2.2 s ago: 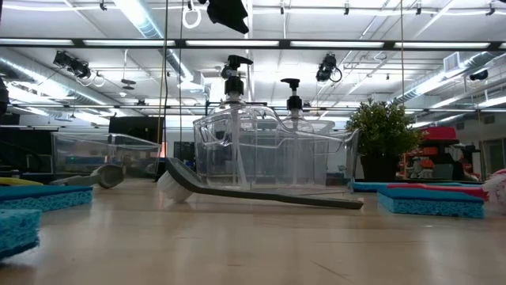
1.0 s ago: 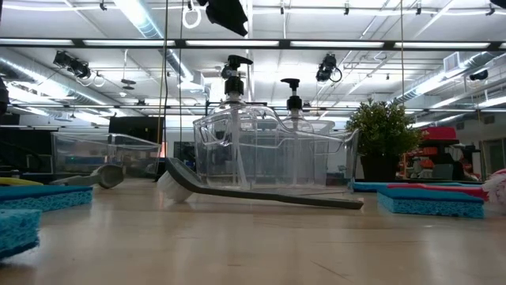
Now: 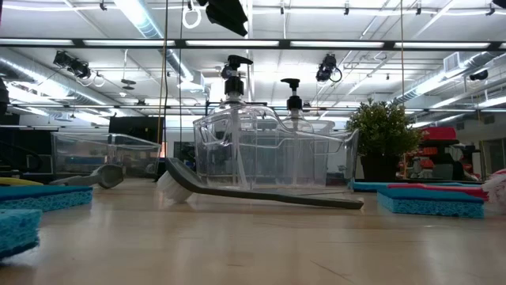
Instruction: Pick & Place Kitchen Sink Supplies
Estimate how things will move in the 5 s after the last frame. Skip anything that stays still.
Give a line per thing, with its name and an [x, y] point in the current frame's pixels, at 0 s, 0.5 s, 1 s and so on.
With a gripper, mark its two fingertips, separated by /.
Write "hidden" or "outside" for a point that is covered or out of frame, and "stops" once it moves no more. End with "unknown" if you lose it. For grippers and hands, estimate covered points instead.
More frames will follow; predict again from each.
clear pump bottle with liquid: hidden hidden hidden hidden [463, 48] [373, 54] [337, 65] [331, 98] [328, 120] [327, 126] [326, 131]
robot's left gripper: [245, 35]/[244, 22] [245, 35]/[244, 23] [245, 35]/[245, 23] [250, 14]/[252, 2] outside outside outside stops
robot's right gripper: outside outside outside outside outside/[451, 1] [384, 6]/[377, 17] [344, 24]/[343, 34] [329, 61]/[329, 68] [324, 81]/[324, 87] [322, 85]/[322, 91] [320, 84]/[320, 91]

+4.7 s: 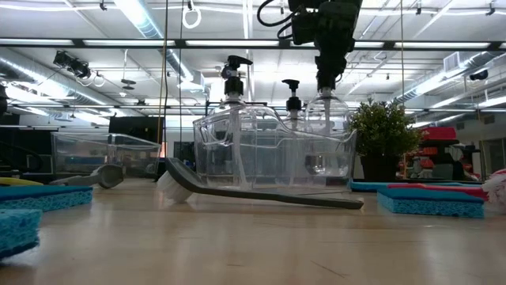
clear pump bottle with liquid: [327, 126] [326, 134] [326, 139] stops
robot's right gripper: [321, 85]/[322, 91] [319, 88]/[319, 95] [316, 92]/[318, 100] [332, 77]/[332, 88] [363, 15]/[358, 35] outside/[371, 16] outside outside outside outside outside

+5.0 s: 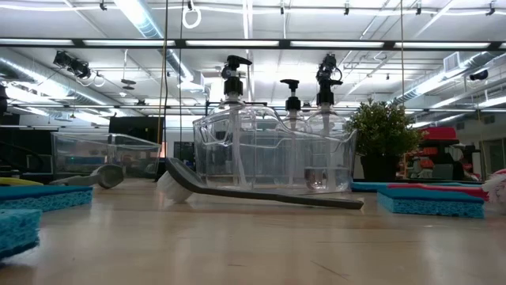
empty clear pump bottle: hidden hidden hidden hidden hidden hidden hidden hidden hidden [396, 39] [322, 44]

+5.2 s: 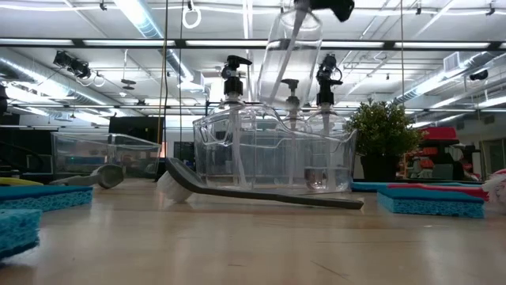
empty clear pump bottle: [292, 46] [298, 89] [296, 114] [295, 116] [292, 121] [288, 126] stops
robot's right gripper: outside/[300, 9] [299, 43]/[300, 52] [297, 72]/[299, 80] [297, 71]/[300, 81] [296, 72]/[300, 84] [301, 49]/[302, 71] [371, 13]/[359, 42] [453, 66]/[445, 85] [474, 98]/[486, 110] [488, 156]/outside [488, 181]/outside

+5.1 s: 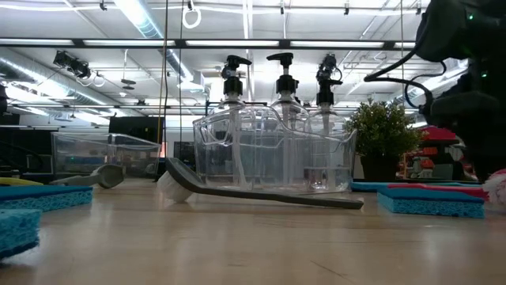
teal dish brush: [470, 186] [470, 186] [471, 186] [470, 161] [451, 82] [410, 41] [369, 51] [335, 73] [301, 95] [293, 103] hidden
robot's right gripper: [484, 186]/outside [487, 206]/outside [496, 206]/[502, 206] [489, 180]/[490, 180] [457, 77]/[458, 77] [409, 46]/[409, 47] [339, 43]/[339, 43] [306, 66]/[306, 66] [296, 100]/[297, 100] [292, 109]/[292, 109] [291, 109]/[293, 110]

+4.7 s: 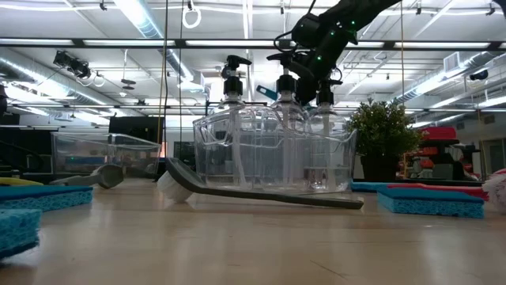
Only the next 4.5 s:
robot's left gripper: outside outside outside outside outside outside outside outside outside [170, 27]/[167, 18]
robot's right gripper: [291, 109]/[292, 110] [291, 109]/[294, 110] [289, 108]/[296, 111] [289, 106]/[295, 108] [293, 64]/[296, 70] [334, 37]/[334, 47] [387, 14]/[381, 30] [410, 34]/[401, 50] [417, 62]/[409, 77] [408, 56]/[400, 73]

